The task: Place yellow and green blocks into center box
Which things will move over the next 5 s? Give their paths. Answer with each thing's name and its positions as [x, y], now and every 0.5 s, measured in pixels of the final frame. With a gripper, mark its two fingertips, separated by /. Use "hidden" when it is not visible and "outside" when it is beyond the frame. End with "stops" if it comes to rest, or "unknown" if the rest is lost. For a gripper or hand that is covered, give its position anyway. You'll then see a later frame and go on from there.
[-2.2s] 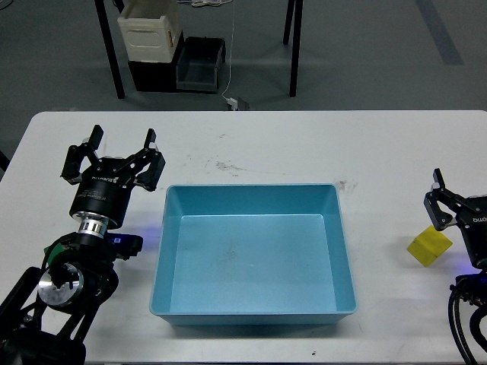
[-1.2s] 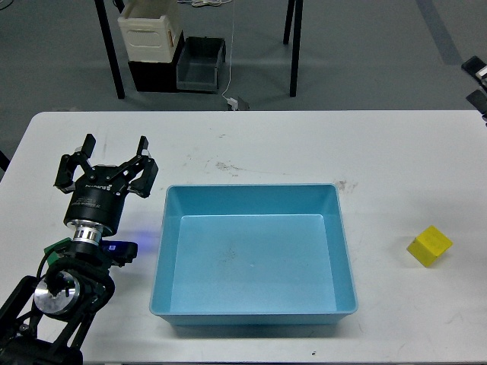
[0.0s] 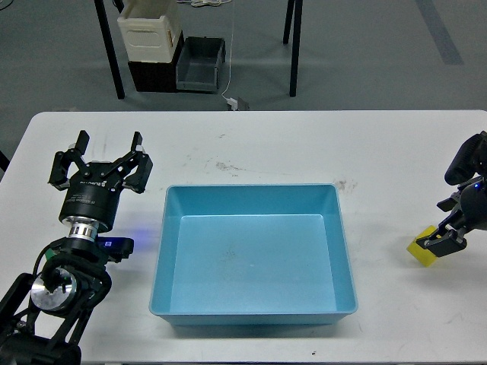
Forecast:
yellow block: [429, 246] [428, 246] [425, 240] [381, 218] [280, 187] [267, 238] [263, 252] stops
left gripper: [84, 132]/[137, 133] [81, 133]/[134, 134] [78, 134]/[132, 135] [68, 134]/[122, 133] [52, 130]/[107, 129] [15, 105]/[60, 102] [7, 51]/[30, 59] [45, 58]/[49, 71] [101, 191]/[72, 167] [88, 257]/[67, 222] [82, 266]/[64, 230]
right gripper: [439, 205]/[418, 243] [431, 224]/[411, 259] [432, 223]/[412, 254] [391, 202]/[374, 230] [287, 171]/[274, 203] [257, 210]/[244, 246] [233, 172]/[214, 206] [294, 117]/[281, 124] [412, 133]/[433, 106] [460, 151]/[485, 134] [460, 157]/[485, 139]

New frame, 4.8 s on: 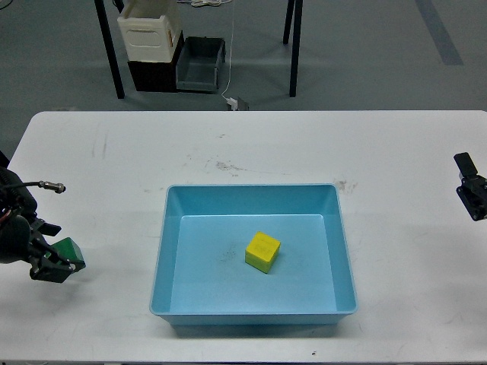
green block: [65, 257] [64, 256] [65, 259] [66, 262] [84, 221] [157, 169] [226, 211] [225, 256] stops
left gripper: [78, 268]/[61, 229] [91, 263]/[71, 231] [91, 266]/[73, 237] [84, 273]/[67, 246] [95, 230]/[81, 209] [165, 177]/[153, 159] [232, 223]/[224, 193] [234, 266]/[231, 231] [292, 250]/[271, 219] [206, 123]/[218, 141] [86, 107]/[136, 130]
right gripper: [460, 155]/[485, 138] [460, 161]/[485, 144] [460, 161]/[485, 144] [460, 161]/[485, 144] [463, 163]/[485, 145] [464, 171]/[485, 152] [463, 179]/[485, 155] [460, 180]/[485, 149] [430, 165]/[474, 133] [414, 165]/[476, 142] [423, 179]/[483, 170]

